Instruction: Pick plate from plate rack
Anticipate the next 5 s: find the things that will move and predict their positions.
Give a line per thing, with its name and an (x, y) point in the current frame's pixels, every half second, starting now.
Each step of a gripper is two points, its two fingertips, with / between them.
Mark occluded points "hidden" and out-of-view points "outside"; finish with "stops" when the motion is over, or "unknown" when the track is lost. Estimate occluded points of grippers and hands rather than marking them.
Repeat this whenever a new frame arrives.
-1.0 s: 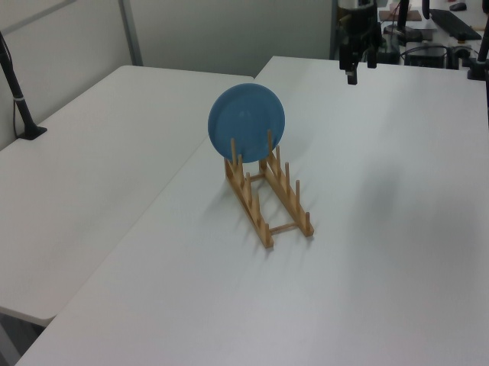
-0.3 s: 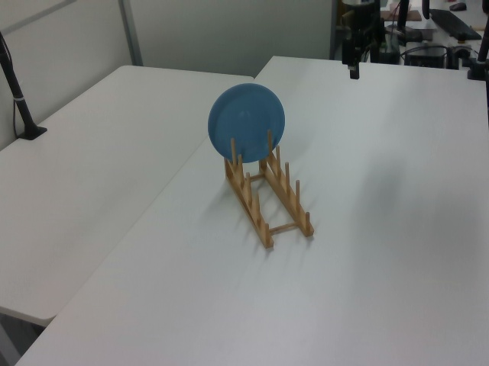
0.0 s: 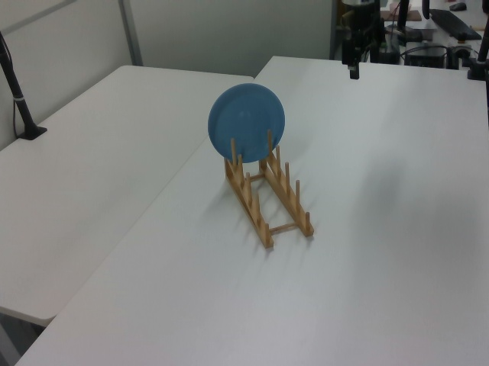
blue plate: (246, 123) (246, 123) (246, 123) (246, 123) (239, 119) (238, 115) (234, 85) (250, 82) (330, 110) (356, 139) (366, 156)
gripper: (374, 64)/(355, 79) (348, 66)/(330, 81) (292, 48)/(279, 67) (262, 79)/(255, 96) (255, 83)/(253, 89) (254, 80)/(253, 82) (254, 52)/(253, 54) (272, 55)/(270, 56) (340, 86)/(340, 87) (362, 124)/(362, 125) (368, 136)/(368, 137)

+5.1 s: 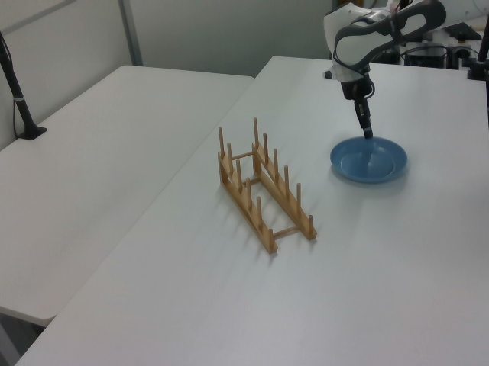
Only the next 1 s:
gripper: (370, 136)/(370, 137) (369, 123)/(369, 133) (375, 76)/(367, 90)

